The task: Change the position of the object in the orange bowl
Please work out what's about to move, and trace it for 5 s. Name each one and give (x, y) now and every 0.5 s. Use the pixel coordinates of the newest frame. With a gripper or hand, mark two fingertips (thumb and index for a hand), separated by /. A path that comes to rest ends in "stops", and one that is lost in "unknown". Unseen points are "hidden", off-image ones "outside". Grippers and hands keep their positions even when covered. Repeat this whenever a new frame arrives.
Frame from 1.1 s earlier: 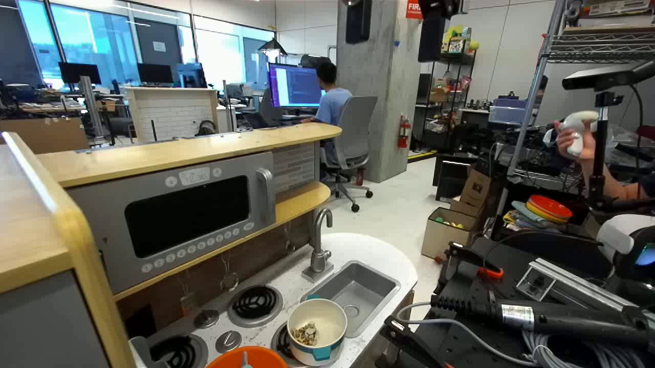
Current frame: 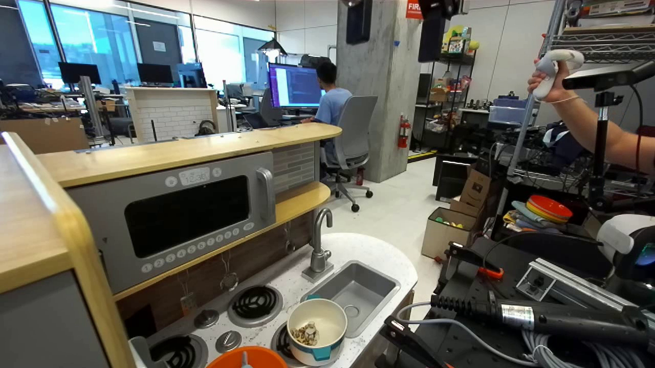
white VR controller: (555, 70) (529, 120) (511, 157) (493, 181) (473, 199) (454, 213) (443, 219) (440, 222) (441, 221) (445, 216) (455, 207)
human hand: (560, 62)/(535, 62) (534, 115)/(515, 109) (515, 153)/(497, 146) (496, 178)/(478, 170) (477, 198)/(459, 190) (459, 212)/(442, 204) (447, 218)/(430, 211) (445, 221)/(427, 214) (447, 220)/(428, 215) (451, 215)/(432, 213) (460, 205)/(441, 208)
gripper: (427, 60)/(362, 44) (387, 116)/(328, 113) (361, 215)/(318, 241) (355, 271)/(322, 308) (329, 302)/(294, 343) (296, 351)/outside outside outside outside outside outside

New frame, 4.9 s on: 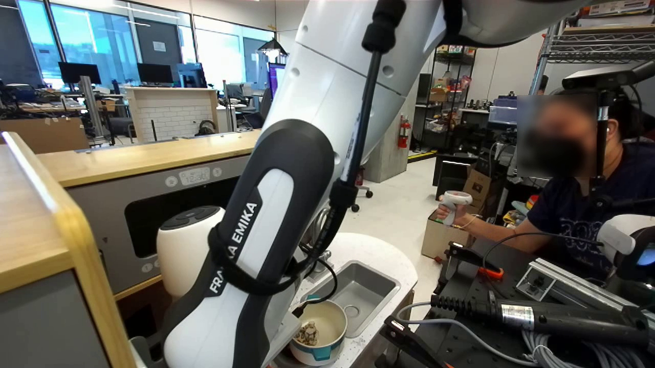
white VR controller: (453, 204) (461, 213) (459, 216) (457, 212) (456, 208) (457, 218) (459, 219) (475, 209) (491, 199) (519, 177) (565, 132)
human hand: (460, 205)/(439, 205) (461, 203)/(446, 213) (460, 206)/(445, 219) (459, 203)/(443, 217) (459, 200)/(441, 214) (460, 209)/(444, 223) (462, 211)/(447, 224) (476, 203)/(460, 209) (491, 192)/(475, 192) (519, 172)/(503, 164) (566, 129)/(547, 120)
gripper: outside outside outside outside outside outside outside (236, 366)/outside outside (282, 356)/outside (315, 311)/(313, 360)

